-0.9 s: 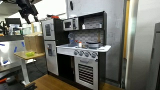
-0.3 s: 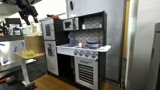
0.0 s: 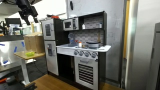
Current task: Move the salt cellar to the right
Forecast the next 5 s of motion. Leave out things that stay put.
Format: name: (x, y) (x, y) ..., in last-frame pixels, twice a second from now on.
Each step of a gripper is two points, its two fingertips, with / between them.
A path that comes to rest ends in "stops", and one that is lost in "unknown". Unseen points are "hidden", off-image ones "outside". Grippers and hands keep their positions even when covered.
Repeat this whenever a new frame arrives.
gripper: (37, 23)/(29, 25) (37, 23)/(30, 25) (49, 25)/(41, 27) (63, 28)/(55, 29) (68, 29)/(60, 30) (68, 29)/(60, 30) (75, 32)/(67, 33) (78, 36)/(71, 37) (81, 41)/(74, 40) (81, 41)/(74, 41) (82, 42)/(75, 41)

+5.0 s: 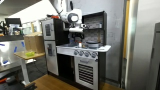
white salt cellar with red cap: (80, 44) (80, 44) (80, 44) (80, 44) (79, 43) (79, 41) (81, 42) (83, 43) (85, 44) (87, 45) (87, 45)
gripper: (82, 42)/(75, 41) (82, 44)/(75, 43) (82, 44)/(76, 44) (81, 45)/(77, 45) (81, 44)/(78, 44) (80, 42)/(78, 42) (83, 42)/(80, 42) (85, 44)/(82, 44) (87, 44)/(84, 44) (88, 46)/(85, 46) (89, 45)/(83, 45)

